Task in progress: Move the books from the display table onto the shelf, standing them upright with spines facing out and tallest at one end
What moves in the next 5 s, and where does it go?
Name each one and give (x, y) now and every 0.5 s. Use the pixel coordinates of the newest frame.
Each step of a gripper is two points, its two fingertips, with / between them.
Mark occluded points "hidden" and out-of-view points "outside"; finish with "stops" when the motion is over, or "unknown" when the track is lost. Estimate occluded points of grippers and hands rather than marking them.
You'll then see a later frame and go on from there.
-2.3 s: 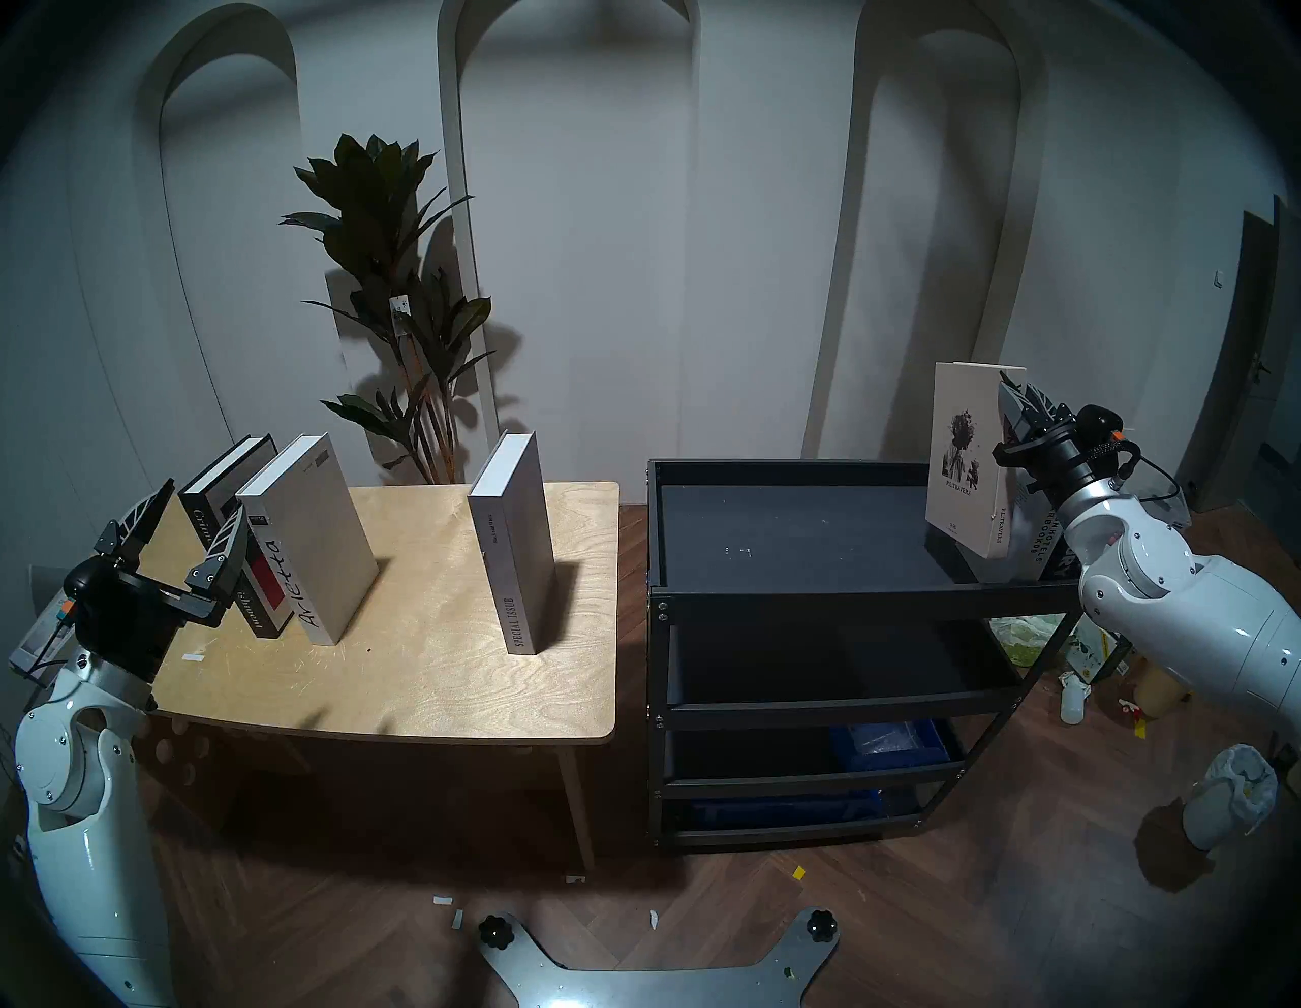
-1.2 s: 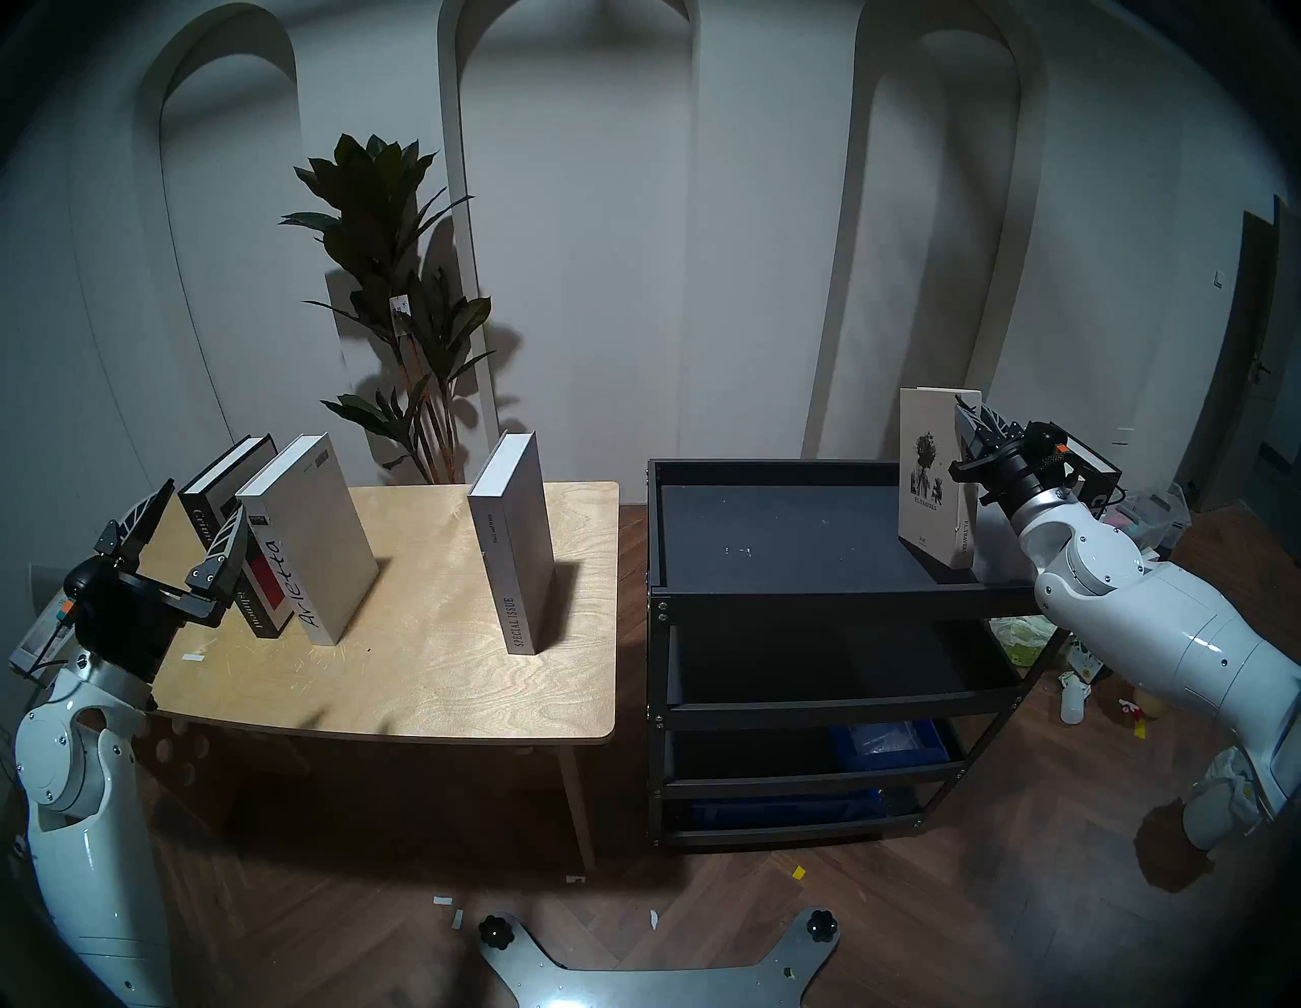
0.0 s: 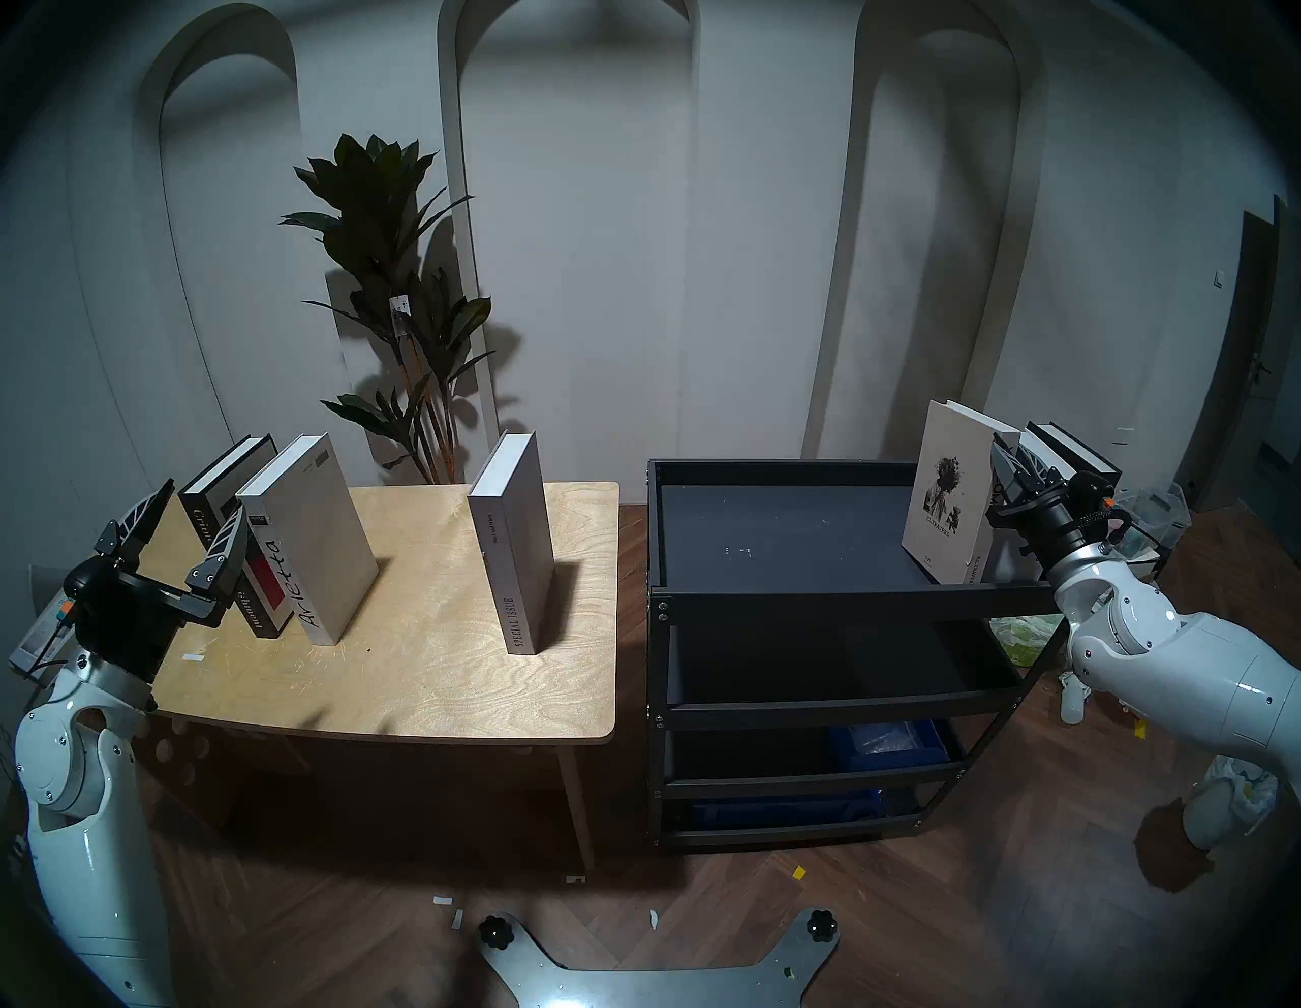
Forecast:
beige book with tree illustration: (957, 494) (964, 494) (978, 494) (984, 491) (986, 490) (984, 493) stops
robot's left gripper: (164, 491)/(232, 510) (164, 491)/(232, 510) (163, 491)/(232, 510) (163, 491)/(232, 510) (163, 491)/(232, 510) (163, 491)/(232, 510) (163, 491)/(231, 510) (163, 491)/(231, 510) (163, 492)/(232, 510) (169, 511)/(233, 528) (212, 494)/(274, 508)
robot's right gripper: (999, 442)/(990, 443) (1004, 453)/(995, 454) (1024, 462)/(1015, 463) (1036, 457)/(1021, 458) (1038, 454)/(1020, 455) (1037, 460)/(1016, 461) (1046, 455)/(1003, 458) (1085, 424)/(1032, 419) (1055, 429)/(1003, 419) (971, 533)/(921, 525) (955, 573)/(904, 561)

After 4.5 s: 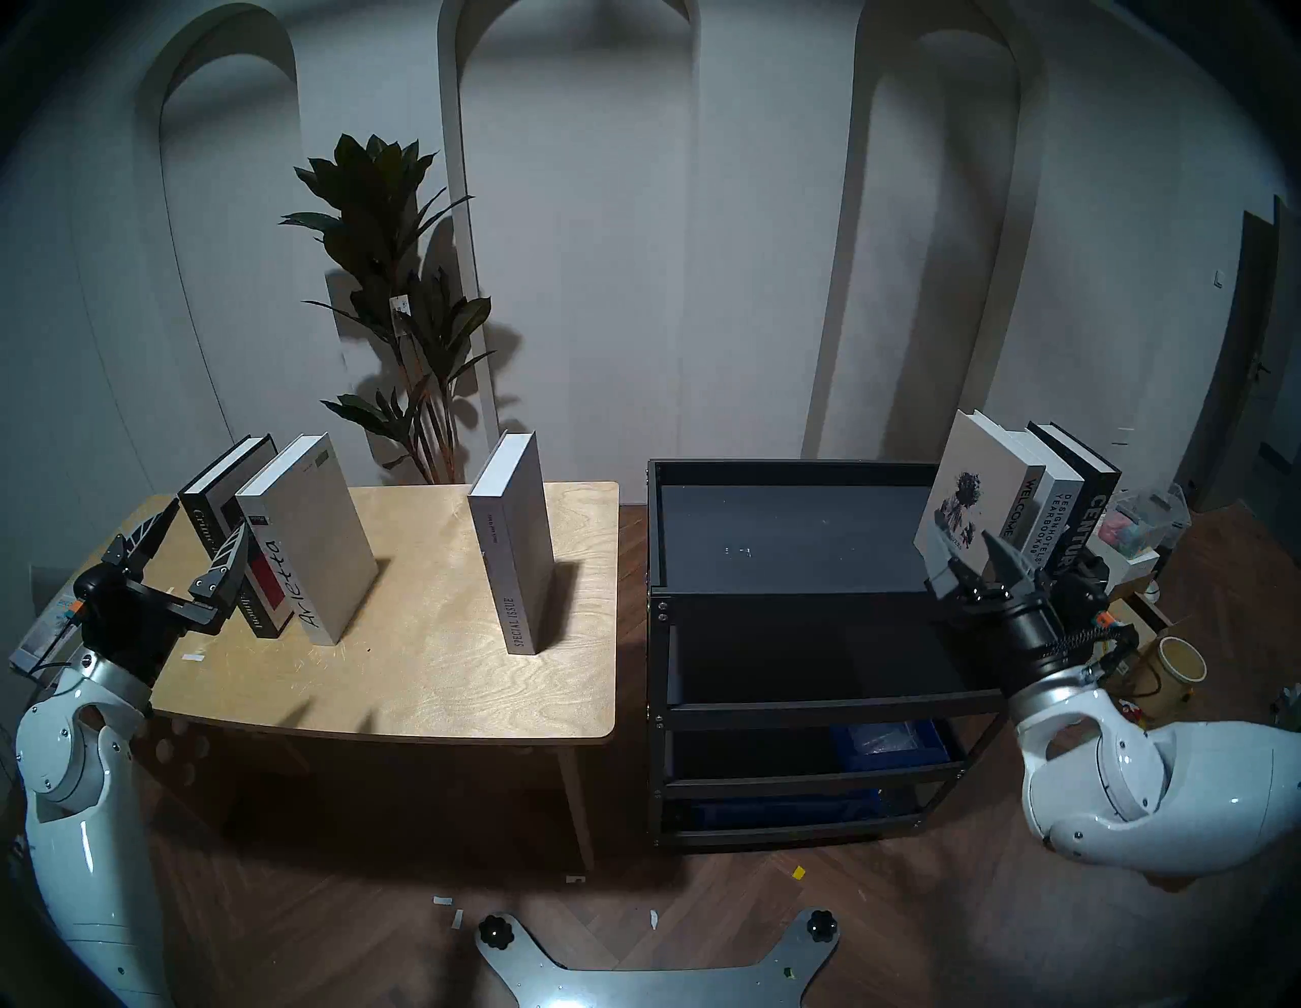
large white Arietta book: (311, 537) (311, 537) (311, 537) (311, 537) (311, 537) (311, 537) (311, 532) (309, 537) (297, 480) (269, 333) (286, 223)
robot's left gripper: (169, 511)/(233, 528) (212, 494)/(274, 508) (209, 479)/(269, 489) (194, 475)/(252, 484) (221, 482)/(277, 491) (226, 481)/(281, 489) (240, 480)/(294, 489) (247, 480)/(265, 482) (224, 426)/(242, 428) (167, 274)/(183, 273) outside
robot's right gripper: (971, 533)/(921, 525) (955, 573)/(904, 561) (970, 565)/(916, 554) (958, 568)/(898, 564) (957, 578)/(894, 575) (961, 580)/(897, 573) (962, 582)/(897, 574) (957, 581)/(892, 573) (947, 590)/(883, 587) (934, 612)/(871, 612) (933, 635)/(869, 637)

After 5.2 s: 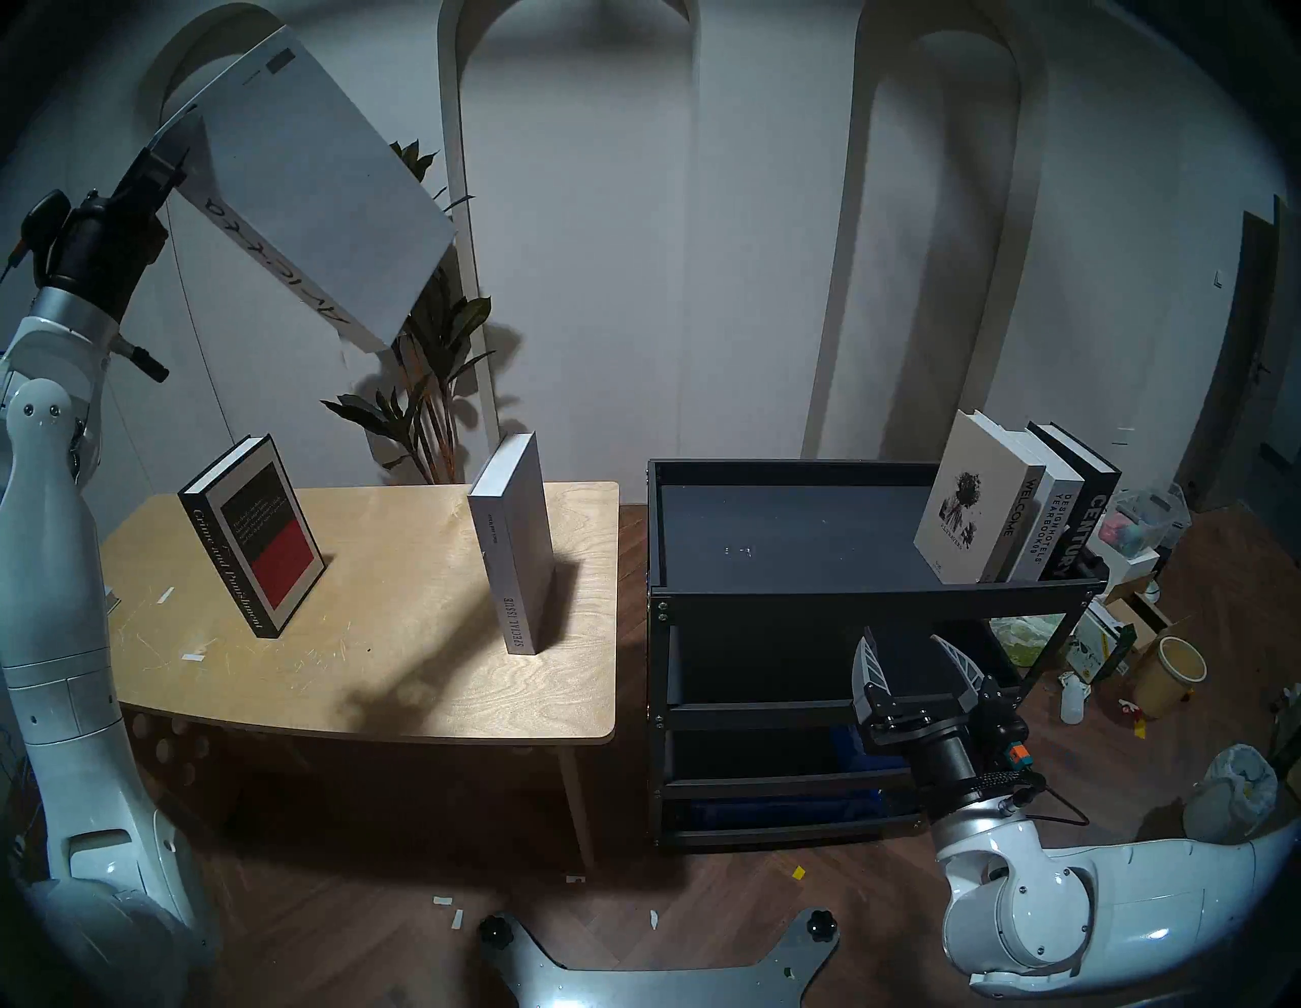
large white Arietta book: (305, 189) (371, 187) (433, 195) (481, 214) (525, 235) (558, 251) (545, 246) (531, 242) (523, 239) (534, 245) (538, 229)
robot's left gripper: outside (233, 124)/(245, 108) (287, 121)/(298, 103) (363, 130)/(376, 111) (427, 156)/(440, 136) (430, 167)/(444, 147) (403, 142)/(417, 120) (377, 139)/(390, 115) (376, 176)/(386, 150) (378, 206)/(386, 177) (388, 199)/(395, 167)
robot's right gripper: (922, 636)/(857, 639) (865, 595)/(797, 608) (798, 510)/(721, 534) (716, 462)/(631, 503) (632, 436)/(548, 494) (573, 395)/(504, 460) (535, 382)/(490, 446) (489, 328)/(458, 392) (483, 257)/(458, 318) (531, 213)/(503, 264) (550, 214)/(525, 239)

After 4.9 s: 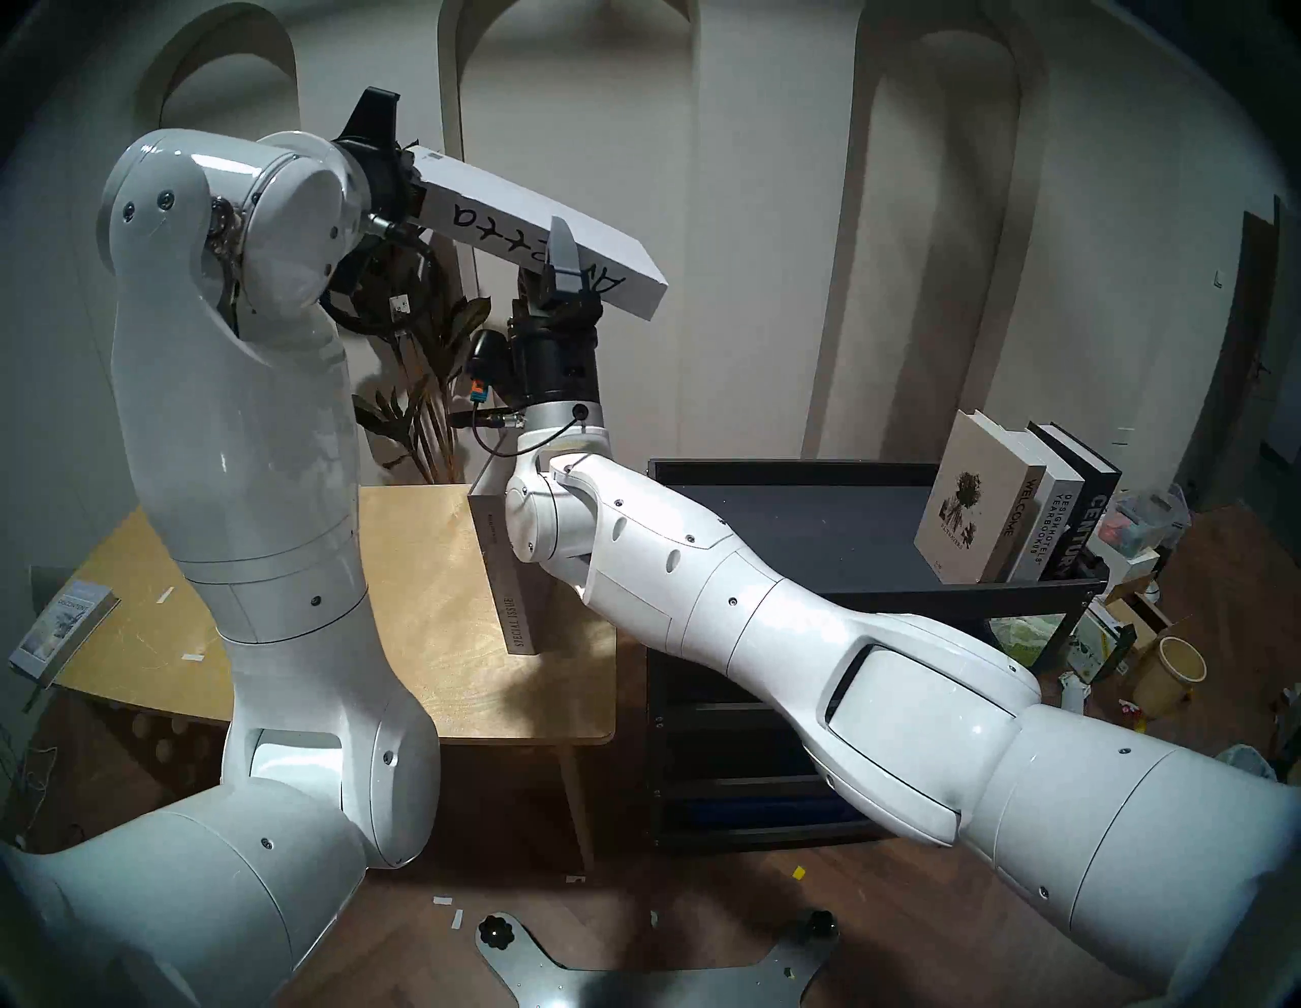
large white Arietta book: (539, 232) (535, 217) (551, 250) (598, 253) (691, 252) (751, 257) (805, 290) (861, 329) (875, 378) (904, 390) (911, 416)
robot's left gripper: (387, 204)/(394, 173) (408, 160)/(414, 126) (450, 81)/(459, 44) outside outside outside outside (122, 295)/(123, 293) (125, 363)/(126, 361) (129, 401)/(130, 399) (135, 430)/(137, 429)
robot's right gripper: (555, 208)/(517, 249) (558, 234)/(537, 249) (576, 287)/(554, 298) (613, 300)/(591, 308) (712, 285)/(689, 290) (762, 294)/(738, 295) (820, 320)/(795, 320) (879, 355)/(856, 355) (892, 409)/(869, 410) (925, 411)/(903, 413) (942, 430)/(920, 433)

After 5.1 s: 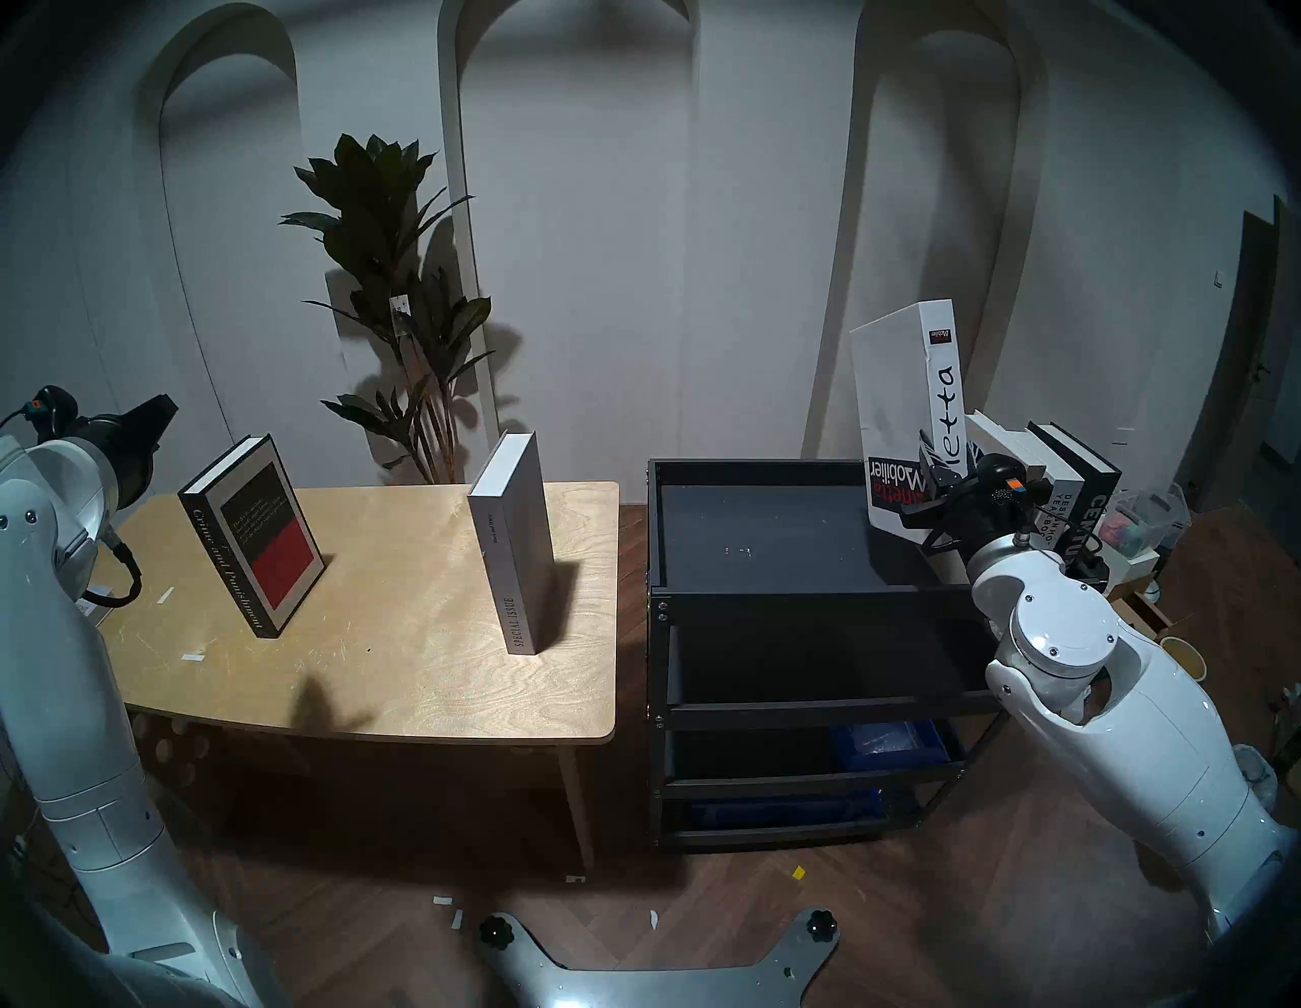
large white Arietta book: (911, 423) (912, 457) (908, 469) (902, 476) (904, 465) (909, 449) (909, 441) (888, 459) (892, 461) (917, 474) (882, 457)
robot's left gripper: (136, 435)/(138, 434) (149, 463)/(151, 461) (161, 480)/(163, 479) (146, 482)/(147, 481) (129, 485)/(131, 484) (128, 492)/(130, 491) (155, 480)/(156, 480) (186, 483)/(188, 483) (195, 479)/(197, 479) (193, 463)/(195, 463) (211, 464)/(213, 464)
robot's right gripper: (941, 435)/(919, 439) (944, 462)/(925, 468) (946, 486)/(929, 491) (934, 486)/(917, 491) (931, 479)/(912, 483) (917, 488)/(898, 492) (936, 450)/(916, 453) (907, 469)/(889, 472) (907, 472)/(889, 475) (935, 490)/(917, 492) (903, 472)/(885, 475)

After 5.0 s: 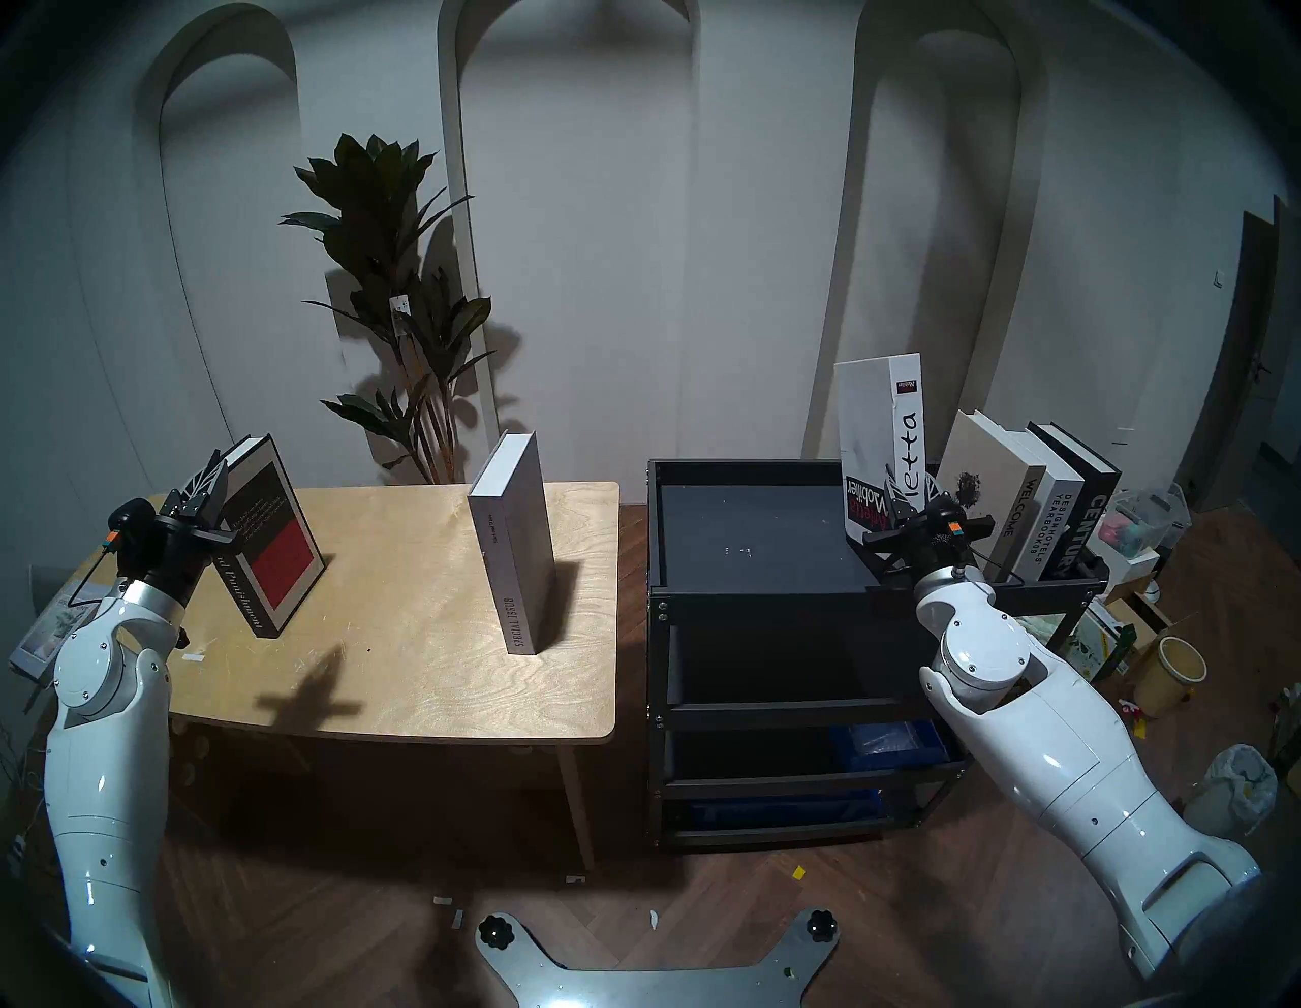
large white Arietta book: (882, 457) (882, 463) (882, 469) (901, 479) (919, 488) (926, 487) stops
robot's left gripper: (211, 464)/(213, 464) (218, 464)/(219, 465) (236, 470)/(238, 471) (233, 468)/(235, 468) (233, 463)/(235, 463) (240, 460)/(242, 461) (244, 458)/(246, 459) (245, 459)/(247, 459) (245, 460)/(247, 460) (240, 458)/(242, 458) (229, 462)/(231, 462)
robot's right gripper: (903, 472)/(885, 475) (914, 479)/(897, 481) (899, 493)/(882, 496) (922, 518)/(905, 519) (928, 535)/(910, 535) (939, 531)/(921, 531) (953, 527)/(916, 526) (964, 524)/(911, 523) (983, 508)/(921, 505) (994, 476)/(930, 473) (1016, 423)/(946, 416)

